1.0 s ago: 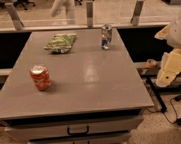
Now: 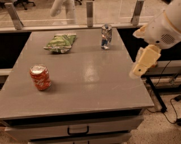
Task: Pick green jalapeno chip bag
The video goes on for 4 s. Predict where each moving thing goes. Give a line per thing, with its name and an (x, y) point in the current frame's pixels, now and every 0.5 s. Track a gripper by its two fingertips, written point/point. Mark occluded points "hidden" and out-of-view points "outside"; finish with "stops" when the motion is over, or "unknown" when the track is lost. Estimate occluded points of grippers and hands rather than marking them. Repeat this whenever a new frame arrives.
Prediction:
green jalapeno chip bag: (61, 43) (61, 43) (61, 43) (61, 43) (61, 43) (61, 43) (60, 42) (58, 41) (56, 40)
robot gripper with yellow fingers: (133, 76)/(133, 34) (95, 72)/(101, 33) (81, 70)/(91, 32) (75, 67)/(87, 33) (62, 63)/(77, 35) (57, 58)/(71, 35) (55, 53)/(66, 36) (54, 48)/(61, 37) (54, 43)/(56, 38)

